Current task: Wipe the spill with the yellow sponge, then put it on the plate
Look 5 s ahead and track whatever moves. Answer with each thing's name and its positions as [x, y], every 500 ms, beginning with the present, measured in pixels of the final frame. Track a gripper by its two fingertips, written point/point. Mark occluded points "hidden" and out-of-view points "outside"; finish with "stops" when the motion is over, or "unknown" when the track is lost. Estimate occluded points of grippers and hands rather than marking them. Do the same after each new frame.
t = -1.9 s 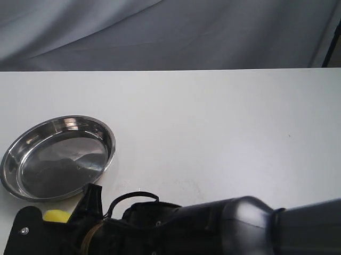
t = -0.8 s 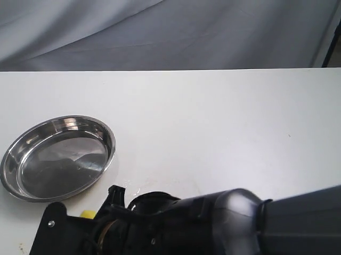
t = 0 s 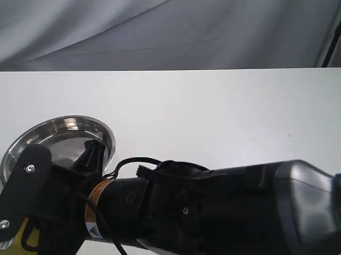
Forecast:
yellow sponge: [38, 225] [48, 197] [58, 168] [67, 140] [70, 145] stops
robot's right gripper: [31, 208]/[31, 207] [61, 110]/[62, 109] [43, 96]/[44, 96] [68, 124]/[69, 124] [71, 132]/[74, 130] [50, 142]/[81, 119] [75, 78]/[101, 62] [218, 41]/[237, 33] [296, 54]/[296, 54] outside outside

